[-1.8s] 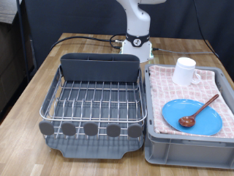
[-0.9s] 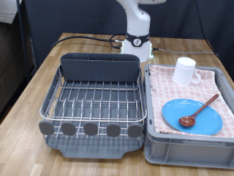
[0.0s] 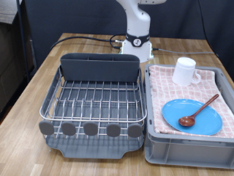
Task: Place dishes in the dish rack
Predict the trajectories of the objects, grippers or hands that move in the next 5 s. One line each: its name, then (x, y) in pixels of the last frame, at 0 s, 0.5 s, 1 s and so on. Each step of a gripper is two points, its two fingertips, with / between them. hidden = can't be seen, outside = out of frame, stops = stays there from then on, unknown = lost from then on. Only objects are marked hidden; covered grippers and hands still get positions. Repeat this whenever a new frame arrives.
gripper: outside outside (207, 4)/outside (211, 30)/outside (209, 44)/outside (202, 67)/(230, 76) (196, 83)/(223, 91) (190, 95)/(215, 105) (187, 103)/(212, 112) (188, 108)/(207, 115) (195, 111)/(198, 112)

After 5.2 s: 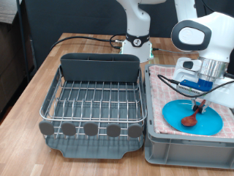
brown wooden spoon: (197, 111) (201, 93) (191, 82) (174, 72) (162, 57) (152, 51) (139, 44) (130, 39) (127, 39) (123, 45) (115, 53)
gripper: (196, 110)/(199, 111) (200, 94)/(203, 95) (193, 82)/(196, 83) (176, 72)/(178, 74) (162, 58)/(163, 60) (152, 53)/(152, 54) (139, 45)/(139, 46) (129, 39)/(129, 40) (129, 41)/(129, 42) (125, 45)/(125, 46) (117, 49)/(116, 50)

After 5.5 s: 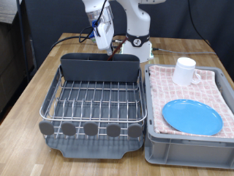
gripper: (111, 53)/(111, 54) (109, 46)/(108, 53) (122, 39)/(124, 48) (143, 32)/(154, 40) (151, 33)/(167, 40) (172, 36)/(195, 42) (180, 56)/(205, 61) (170, 77)/(192, 81) (171, 78)/(194, 81) (170, 79)/(193, 83) (170, 85)/(192, 88)

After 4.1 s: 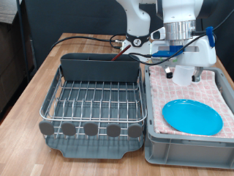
blue plate: (193, 117) (193, 117) (193, 117) (193, 117) (193, 117) (193, 117) (195, 117) (200, 117) (201, 117) (200, 116) (199, 114)
gripper: (171, 78)/(194, 81) (171, 80)/(193, 83) (170, 86)/(192, 89) (169, 91)/(191, 94) (171, 95)/(192, 98) (171, 99)/(192, 103) (173, 101)/(188, 103) (177, 102)/(181, 103) (179, 102)/(180, 102) (178, 101)/(179, 101) (177, 95)/(178, 95)

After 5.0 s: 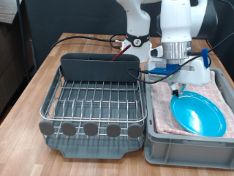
blue plate: (199, 114) (190, 102) (181, 91) (179, 77) (165, 67) (145, 60) (121, 51) (103, 50) (86, 51) (72, 51) (69, 53)
gripper: (177, 95)/(178, 95) (173, 84)/(173, 84) (168, 66)/(168, 66) (162, 48)/(163, 48) (164, 43)/(164, 43) (139, 36)/(140, 36) (108, 24)/(109, 25) (93, 19)/(94, 19) (71, 22)/(71, 22) (67, 23)/(68, 24) (66, 24)/(67, 25)

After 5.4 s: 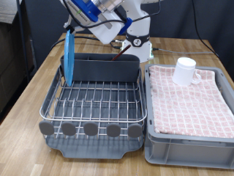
blue plate: (69, 58) (70, 69) (73, 78) (76, 84) (76, 89) (72, 92) (71, 92) stops
gripper: (67, 31)/(67, 31) (68, 43)/(69, 44) (71, 54)/(71, 54) (74, 61)/(74, 61) (76, 65)/(76, 65) (72, 63)/(84, 71) (70, 59)/(94, 68) (64, 39)/(91, 47) (69, 32)/(96, 41) (99, 31)/(126, 33) (123, 26)/(147, 26)

